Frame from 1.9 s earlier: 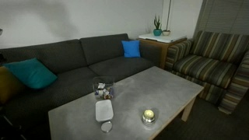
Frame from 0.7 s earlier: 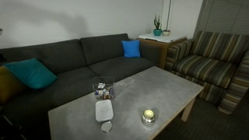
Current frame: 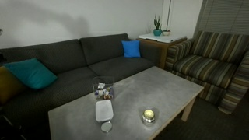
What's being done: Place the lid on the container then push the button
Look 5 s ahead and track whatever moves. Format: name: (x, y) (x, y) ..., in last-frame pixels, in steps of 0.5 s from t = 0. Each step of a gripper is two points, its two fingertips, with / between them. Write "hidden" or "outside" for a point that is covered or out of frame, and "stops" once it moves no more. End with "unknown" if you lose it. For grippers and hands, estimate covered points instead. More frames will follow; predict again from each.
gripper: outside (92, 25)/(72, 20) (95, 51)/(78, 44) (98, 48)/(81, 46) (91, 70)/(76, 66) (90, 80)/(75, 74) (94, 86)/(79, 82) (94, 104)/(81, 100) (95, 108)/(82, 104) (110, 106)/(98, 103) (114, 103)/(103, 101)

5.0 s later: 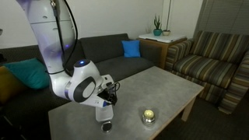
gripper: (114, 103)/(103, 101) (111, 104)/(100, 101) (112, 106)/(102, 102) (112, 105)/(101, 100) (106, 106)/(96, 101) (109, 112)/(98, 107) (107, 112)/(98, 105) (111, 111)/(102, 105) (111, 109)/(102, 102) (110, 109)/(101, 102) (109, 112)/(101, 104)

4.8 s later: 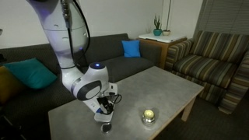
white rectangular lid: (105, 111) (106, 111) (106, 111) (106, 111) (107, 111) (107, 110) (108, 106) (111, 99) (113, 89) (114, 76) (112, 68)
gripper: (109, 112)/(100, 104) (110, 112)/(102, 105) (110, 112)/(102, 105) (111, 112)/(102, 104) (112, 111)/(105, 105) (111, 109)/(106, 105) (111, 106)/(106, 102) (115, 98)/(109, 96) (116, 87)/(108, 87) (118, 72)/(110, 74) (114, 63)/(108, 67)

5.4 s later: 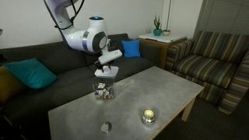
white rectangular lid: (107, 72) (105, 77) (103, 78) (103, 78) (103, 79) (101, 83) stops
gripper: (109, 68)/(104, 71) (108, 74)/(102, 77) (106, 74)/(101, 77) (106, 74)/(101, 77) (106, 75)/(100, 78) (104, 79)/(98, 82) (104, 78)/(93, 82) (101, 75)/(91, 78) (103, 77)/(99, 78) (102, 78)/(102, 78) (102, 81)/(102, 81)

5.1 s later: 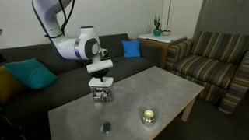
gripper: (102, 80)/(102, 80) (102, 76)/(102, 76) (100, 75)/(100, 75) (102, 76)/(102, 76) (100, 82)/(100, 82) (101, 81)/(101, 82) (101, 80)/(101, 80) (104, 79)/(103, 79) (106, 77)/(106, 77) (104, 76)/(104, 76) (104, 79)/(104, 79)

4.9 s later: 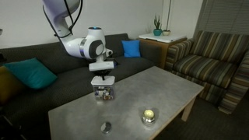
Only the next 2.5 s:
gripper: (104, 79)/(104, 79) (104, 79)/(104, 79) (102, 78)/(102, 78) (99, 75)/(98, 75) (99, 75)/(92, 77) (100, 76)/(88, 78)

